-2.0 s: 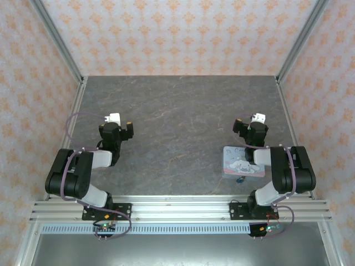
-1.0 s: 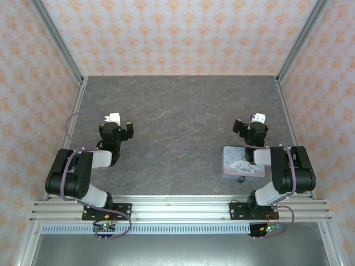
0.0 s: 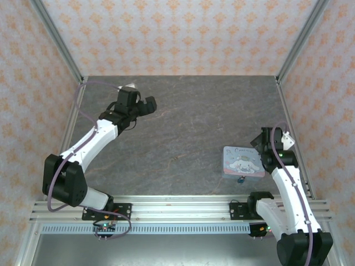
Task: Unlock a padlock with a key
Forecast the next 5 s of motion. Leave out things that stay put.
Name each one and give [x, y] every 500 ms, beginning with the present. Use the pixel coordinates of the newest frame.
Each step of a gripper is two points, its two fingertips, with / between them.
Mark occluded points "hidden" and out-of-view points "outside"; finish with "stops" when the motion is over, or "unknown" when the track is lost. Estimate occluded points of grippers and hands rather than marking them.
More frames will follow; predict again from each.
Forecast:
blue and pink cartoon tin box: [243, 162] [240, 161] [222, 154] [211, 148] [209, 147] [206, 142] [198, 132] [194, 128] stops
small blue padlock: [241, 180] [240, 179] [221, 170] [212, 164] [210, 162] [205, 157] [197, 146] [194, 143] stops
robot's left gripper: [133, 106]/[152, 102] [139, 109]/[158, 105] [137, 119]/[155, 111] [156, 132]/[174, 127] [178, 143]/[196, 140] [189, 141]/[206, 138] [182, 129]/[199, 124] [175, 130]/[192, 125] [161, 118]/[179, 112] [138, 120]/[157, 113] [127, 133]/[145, 124]
robot's right gripper: [256, 141]/[273, 155] [246, 153]/[260, 168] [222, 142]/[233, 157] [221, 135]/[233, 147] [218, 144]/[229, 152] [214, 141]/[221, 146] [208, 129]/[214, 134] [200, 123]/[207, 130] [210, 114]/[223, 125] [210, 119]/[220, 128] [179, 151]/[189, 152]

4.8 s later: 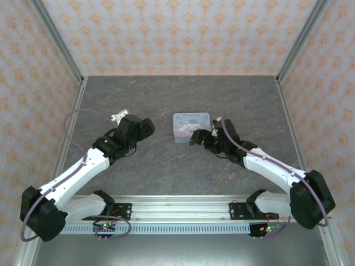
small metal key: [175, 158] hidden [175, 158] hidden hidden hidden hidden hidden [198, 156] [197, 155] [197, 153]
robot's left gripper: [130, 133]/[149, 125] [121, 133]/[139, 122] [121, 137]/[137, 125] [123, 137]/[139, 125] [124, 137]/[139, 125] [125, 137]/[140, 125] [134, 138]/[148, 127] [164, 148]/[177, 140] [182, 147]/[191, 142] [191, 148]/[199, 144] [191, 152]/[197, 149]
robot's right gripper: [189, 137]/[199, 140] [170, 156]/[179, 155] [172, 156]/[181, 156] [168, 156]/[177, 156] [168, 158]/[174, 159] [174, 160]/[174, 160] [192, 168]/[192, 168] [200, 159]/[200, 159] [199, 155]/[199, 155] stops

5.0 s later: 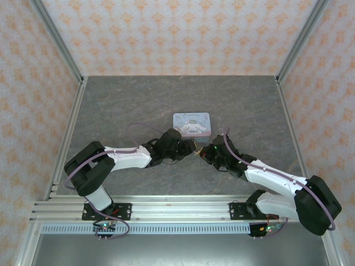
small metal key: [197, 153] [197, 152] [197, 152] [197, 152] [196, 151] [194, 144] [196, 140] [196, 139] [196, 138] [196, 137] [199, 138]
robot's left gripper: [191, 152]/[197, 149] [193, 151]/[197, 149] [195, 152]/[197, 151] [197, 150]/[197, 150] [195, 148]/[195, 148] [193, 139]/[193, 139] [196, 138]/[196, 138] [197, 135]/[197, 135] [198, 134]/[198, 134] [198, 134]/[198, 134] [190, 134]/[198, 130]
robot's right gripper: [197, 152]/[197, 152] [198, 152]/[198, 152] [198, 151]/[198, 151] [198, 152]/[198, 152] [204, 149]/[210, 153] [199, 145]/[206, 146] [194, 141]/[199, 141] [194, 139]/[197, 138] [193, 140]/[197, 139] [195, 140]/[196, 140] [199, 141]/[199, 141]

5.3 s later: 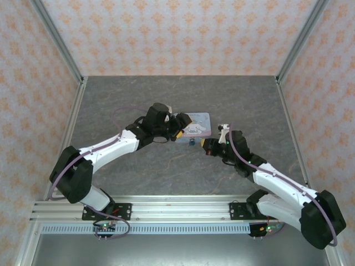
small metal key: [202, 141] [195, 137] [194, 137] [193, 137] [192, 137] [187, 135] [182, 123] [180, 114] [182, 112] stops
robot's left gripper: [185, 132]/[193, 123] [188, 138]/[193, 129] [190, 140]/[194, 133] [192, 140]/[195, 136] [194, 137]/[194, 137] [187, 133]/[187, 133] [181, 118]/[181, 118] [179, 109]/[179, 109] [181, 107]/[181, 107] stops
robot's right gripper: [200, 141]/[200, 141] [193, 138]/[193, 138] [192, 139]/[192, 139] [192, 138]/[192, 138] [192, 140]/[192, 140] [206, 132]/[217, 131] [196, 123]/[200, 128] [189, 113]/[190, 117] [185, 108]/[185, 111] [182, 111]/[182, 113] [182, 112]/[182, 113]

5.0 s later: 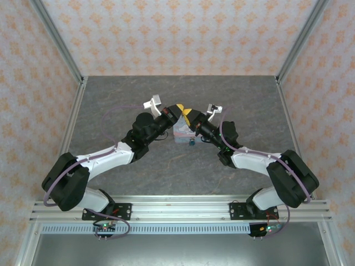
blue and pink cartoon tin box: [192, 127] [192, 127] [192, 127] [192, 127] [192, 127] [192, 126] [190, 122] [188, 119] stops
small metal key: [184, 112] [186, 114] [194, 122] [204, 133] [206, 134] [205, 131] [204, 125] [202, 123] stops
robot's left gripper: [183, 107]/[183, 107] [184, 108]/[184, 108] [169, 113]/[179, 106] [156, 140]/[173, 136] [176, 147]/[190, 148] [185, 143]/[197, 144] [187, 137]/[197, 137] [183, 134]/[194, 137] [189, 133]/[199, 135] [189, 131]/[198, 131] [191, 133]/[199, 132]
robot's right gripper: [182, 112]/[182, 113] [183, 115]/[183, 115] [195, 123]/[195, 123] [204, 135]/[204, 135] [207, 134]/[207, 134] [205, 131]/[205, 131] [203, 123]/[203, 123] stops

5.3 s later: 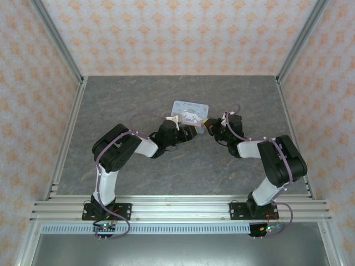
blue and pink cartoon tin box: [189, 117] [189, 117] [189, 117] [189, 116] [189, 117] [189, 121] [190, 125] stops
small blue padlock: hidden hidden hidden [187, 129] [188, 129] [189, 134] [191, 138] stops
small metal key: [202, 122] [202, 122] [201, 122] [201, 122] [202, 123] [203, 134] [201, 149] [201, 149] [200, 148] [199, 147] [198, 145]
robot's left gripper: [191, 133]/[198, 131] [192, 135]/[197, 133] [190, 134]/[194, 132] [189, 133]/[192, 132] [191, 132]/[191, 132] [193, 139]/[193, 139] [193, 143]/[193, 142] [192, 141]/[193, 141] [192, 142]/[192, 142] [193, 140]/[193, 140] [194, 139]/[194, 138]
robot's right gripper: [201, 122]/[201, 122] [201, 121]/[201, 121] [201, 122]/[201, 122] [201, 121]/[201, 121] [201, 122]/[201, 122] [201, 138]/[201, 138] [200, 152]/[200, 152] [201, 149]/[201, 149] [201, 150]/[201, 150] [198, 148]/[198, 148] [198, 145]/[198, 145]

